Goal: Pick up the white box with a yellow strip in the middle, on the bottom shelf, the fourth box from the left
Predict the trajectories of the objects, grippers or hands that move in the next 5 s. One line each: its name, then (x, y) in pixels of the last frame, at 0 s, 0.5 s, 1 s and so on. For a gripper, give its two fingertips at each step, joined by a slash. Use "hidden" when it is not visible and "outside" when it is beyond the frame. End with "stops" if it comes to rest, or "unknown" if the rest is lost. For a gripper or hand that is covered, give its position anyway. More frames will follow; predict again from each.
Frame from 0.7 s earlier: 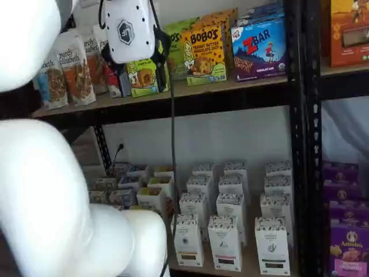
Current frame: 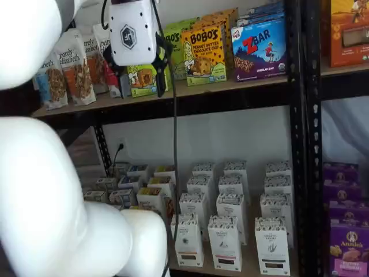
gripper: (126, 91)/(159, 90) (126, 100)/(158, 99) (133, 117)/(163, 112) (138, 139)/(166, 137) (140, 159)/(166, 158) (142, 180)/(166, 178) (143, 191)/(166, 190) (147, 201)/(169, 200) (153, 206)/(175, 206) (156, 209)/(177, 209) (157, 212)/(177, 213)

